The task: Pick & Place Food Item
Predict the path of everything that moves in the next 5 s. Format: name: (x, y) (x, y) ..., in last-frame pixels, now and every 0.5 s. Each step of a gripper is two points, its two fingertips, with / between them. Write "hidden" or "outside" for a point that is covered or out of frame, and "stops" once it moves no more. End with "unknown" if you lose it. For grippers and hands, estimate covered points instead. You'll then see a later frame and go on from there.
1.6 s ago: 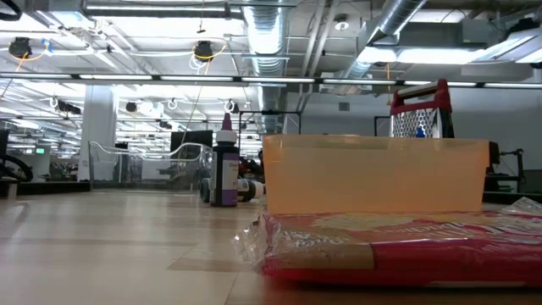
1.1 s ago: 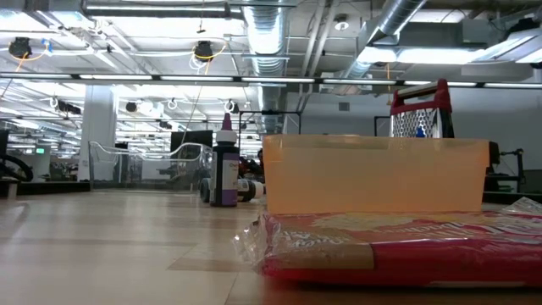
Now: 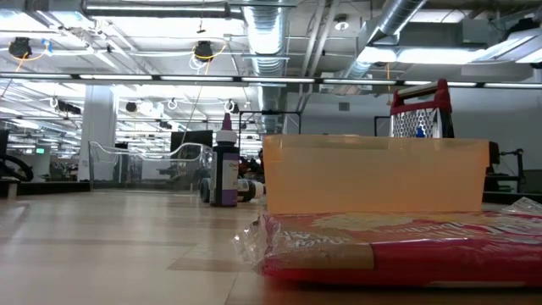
food coloring bottle with light blue label: hidden hidden hidden hidden hidden (83, 47) (221, 69) (222, 72) (221, 83) (214, 101) (192, 125)
robot's left gripper: outside outside outside outside outside (106, 43)/(99, 21) (223, 58)/(231, 51) (212, 60)/(219, 54) (241, 72)/(245, 64) (211, 94)/(219, 90) (191, 121)/(200, 117)
robot's right gripper: outside outside outside outside outside outside outside (402, 5)/(403, 9) (408, 35)/(409, 39) (395, 21)/(396, 29) (395, 20)/(395, 28)

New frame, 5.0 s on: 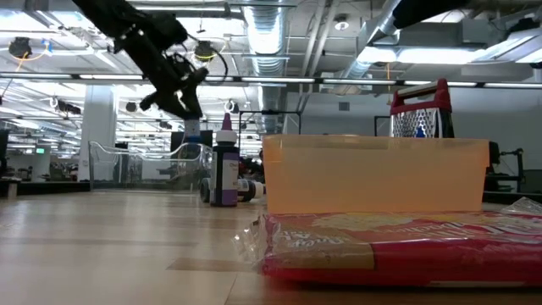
food coloring bottle with light blue label: (192, 125) (190, 141) (188, 158) (187, 168) stops
robot's left gripper: (191, 121)/(200, 117) (191, 156)/(201, 153) (188, 159)/(197, 157) (185, 163)/(197, 160) (185, 135)/(196, 132) (175, 113)/(171, 104) (197, 110)/(189, 99) (223, 135)/(221, 125) (225, 142)/(224, 134) (231, 144)/(230, 138) (233, 143)/(232, 135)
robot's right gripper: (395, 20)/(395, 28) (395, 20)/(395, 28) (398, 36)/(398, 43) (399, 33)/(399, 41) (398, 33)/(398, 41) (392, 32)/(394, 41) (392, 14)/(393, 26) (389, 19)/(390, 29) stops

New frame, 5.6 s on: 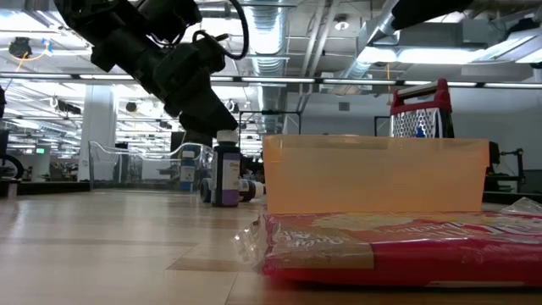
food coloring bottle with royal blue label: (419, 169) (419, 169) (419, 169) (419, 169) (419, 169) (419, 169) (419, 169) (419, 169) (419, 169) (417, 169) (416, 152)
robot's left gripper: (236, 139)/(236, 128) (237, 59)/(233, 34) outside outside outside outside (246, 0)/outside outside outside outside (244, 12)/outside
robot's right gripper: (394, 19)/(393, 29) (415, 49)/(422, 54) (431, 92)/(440, 99) (423, 124)/(429, 125) (422, 147)/(427, 146) (416, 151)/(420, 151) (419, 147)/(424, 146) (423, 159)/(432, 163) (417, 169)/(425, 172) (404, 179)/(413, 179) (403, 167)/(405, 169)

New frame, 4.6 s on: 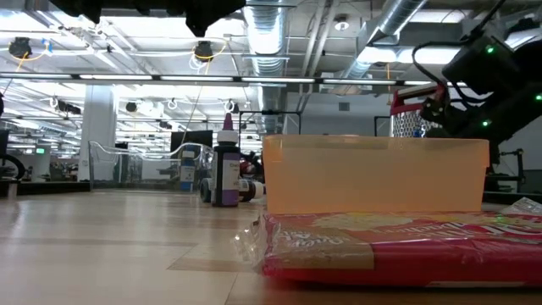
food coloring bottle with royal blue label: (417, 169) (416, 147) (420, 48) (387, 31) (358, 19) (343, 16) (342, 14) (344, 14) (346, 48) (307, 58) (233, 86)
orange plastic tub: (375, 177) (375, 177) (357, 177) stops
robot's left gripper: (246, 0)/outside (243, 21)/outside (288, 27)/(285, 2) (345, 19)/outside (357, 11)/outside (358, 3)/outside outside outside (341, 37)/(344, 28) (307, 38)/(313, 33) (234, 70)/(240, 69)
robot's right gripper: (405, 183)/(412, 182) (404, 154)/(404, 157) (408, 63)/(405, 72) (375, 40)/(371, 50) (344, 35)/(341, 43) (331, 32)/(330, 40) (330, 29)/(329, 38) (332, 22)/(329, 38) (346, 56)/(346, 71) (374, 62)/(369, 78) (444, 43)/(431, 65)

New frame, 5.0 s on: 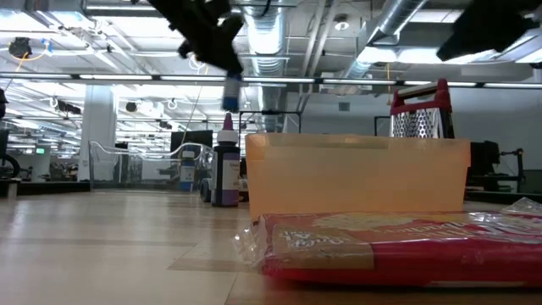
food coloring bottle with royal blue label: (233, 86) (194, 108) (188, 133) (182, 158) (183, 165) stops
robot's left gripper: (234, 70)/(240, 69) (191, 95)/(198, 94) (172, 121)/(180, 120) (177, 140)/(185, 140) (178, 152)/(186, 152) (176, 151)/(190, 152) (187, 122)/(203, 121) (214, 64)/(213, 52) (208, 79)/(206, 73) (186, 125)/(187, 126) (196, 169)/(200, 174)
robot's right gripper: (444, 43)/(431, 65) outside/(471, 33) outside/(468, 28) (470, 18)/(459, 44) (470, 18)/(459, 44) (470, 18)/(459, 44) (464, 19)/(454, 43) (467, 30)/(456, 53) (443, 22)/(434, 45) (408, 24)/(406, 45) outside/(406, 21)

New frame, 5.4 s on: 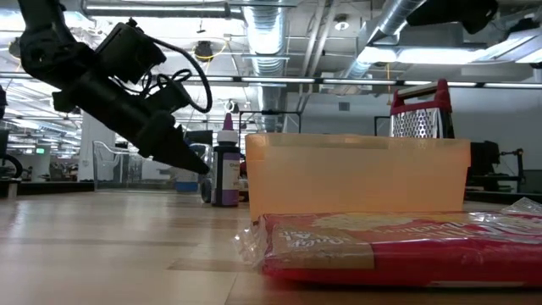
dark food coloring bottle with blue tip: (236, 190) (236, 190) (235, 189) (212, 183) (154, 167) (111, 191) stops
robot's left gripper: (204, 170)/(207, 172) (208, 181)/(213, 180) (212, 193)/(218, 195) (188, 189)/(192, 189) (126, 168)/(121, 161) (127, 153)/(112, 144) (162, 169)/(146, 171) (177, 182)/(163, 187) (182, 187)/(170, 192) (179, 190)/(170, 193) (175, 198)/(167, 201)
robot's right gripper: outside/(409, 24) outside/(409, 24) outside/(411, 22) outside/(424, 13) outside/(432, 6) outside/(434, 5) outside/(433, 5) outside outside outside outside

